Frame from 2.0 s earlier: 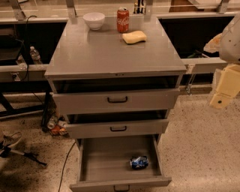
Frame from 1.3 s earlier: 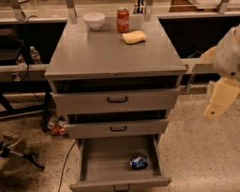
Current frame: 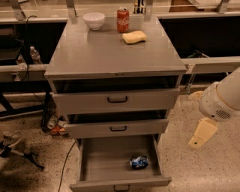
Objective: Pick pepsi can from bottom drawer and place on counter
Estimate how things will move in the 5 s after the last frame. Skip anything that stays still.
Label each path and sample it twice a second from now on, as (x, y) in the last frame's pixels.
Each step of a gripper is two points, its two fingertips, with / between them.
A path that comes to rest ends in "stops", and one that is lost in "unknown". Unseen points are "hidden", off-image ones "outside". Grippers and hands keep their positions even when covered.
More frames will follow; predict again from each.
robot gripper with yellow fingers: (192, 147)/(189, 97) (173, 157)/(174, 114) (166, 161)/(167, 121) (160, 166)/(162, 126) (153, 171)/(155, 135) (148, 174)/(150, 140) (144, 177)/(147, 145) (144, 176)/(147, 144) (143, 176)/(145, 144) (142, 175)/(145, 145) (141, 175)/(144, 145)

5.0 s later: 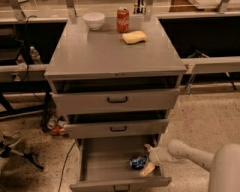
blue pepsi can: (139, 162) (139, 162) (139, 162) (139, 162) (139, 162) (138, 163) (136, 165) (135, 163) (138, 160) (141, 156) (142, 155)
robot gripper with yellow fingers: (141, 175)/(144, 145) (140, 173)/(144, 144) (139, 172)/(143, 144) (140, 173)/(144, 146) (140, 174)/(144, 147) (139, 174)/(143, 150) (135, 170)/(138, 156) (135, 169)/(138, 155) (138, 167)/(141, 153) (142, 163)/(143, 149) (143, 162)/(144, 148)

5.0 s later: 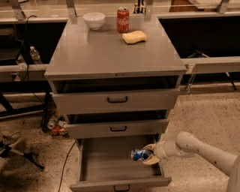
blue pepsi can: (142, 155) (152, 148) (158, 143) (162, 137) (164, 127) (166, 116) (166, 113) (168, 101) (173, 77) (169, 73) (161, 61)
robot gripper with yellow fingers: (143, 162)/(144, 148) (152, 156)/(154, 141) (159, 152)/(161, 136) (163, 147)/(165, 130) (164, 137)/(167, 119) (166, 126)/(168, 108) (166, 123)/(169, 104) (168, 111)/(171, 92) (171, 88)/(177, 67) (168, 84)/(174, 63) (161, 71)/(166, 51)

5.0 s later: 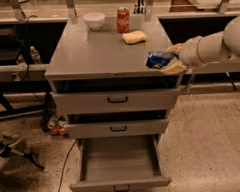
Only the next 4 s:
blue pepsi can: (161, 61) (151, 54) (143, 51) (134, 50) (129, 51) (126, 51) stops
robot gripper with yellow fingers: (161, 71)/(166, 51) (151, 63)/(156, 45) (143, 58)/(148, 41) (134, 57)/(140, 40) (129, 58)/(134, 41) (126, 59)/(132, 41) (125, 61)/(131, 40) (133, 60)/(141, 34) (140, 59)/(151, 28)

